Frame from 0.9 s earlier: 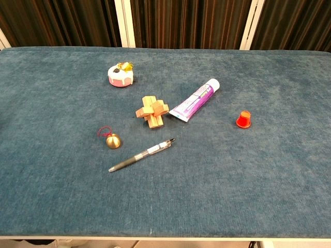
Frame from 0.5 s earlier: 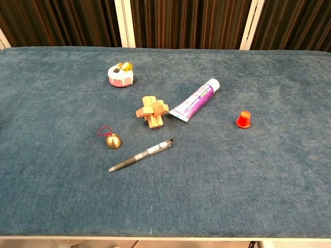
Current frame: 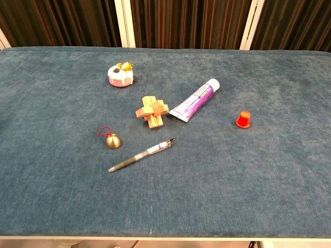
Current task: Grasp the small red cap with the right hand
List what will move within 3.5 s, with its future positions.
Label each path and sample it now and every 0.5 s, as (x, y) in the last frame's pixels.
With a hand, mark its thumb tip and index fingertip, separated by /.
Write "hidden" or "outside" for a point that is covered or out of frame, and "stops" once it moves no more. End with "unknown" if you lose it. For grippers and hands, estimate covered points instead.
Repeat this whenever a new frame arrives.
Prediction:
small red cap: (244, 120) (244, 120) (244, 120) (244, 120) (244, 120) (243, 120) (242, 119) (236, 96)
robot hand: outside (311, 119)/(302, 92) (285, 123)/(276, 101) (258, 127)/(251, 110) (249, 129)/(243, 114) (245, 129)/(238, 117) (243, 129)/(236, 116) (237, 106)/(231, 93)

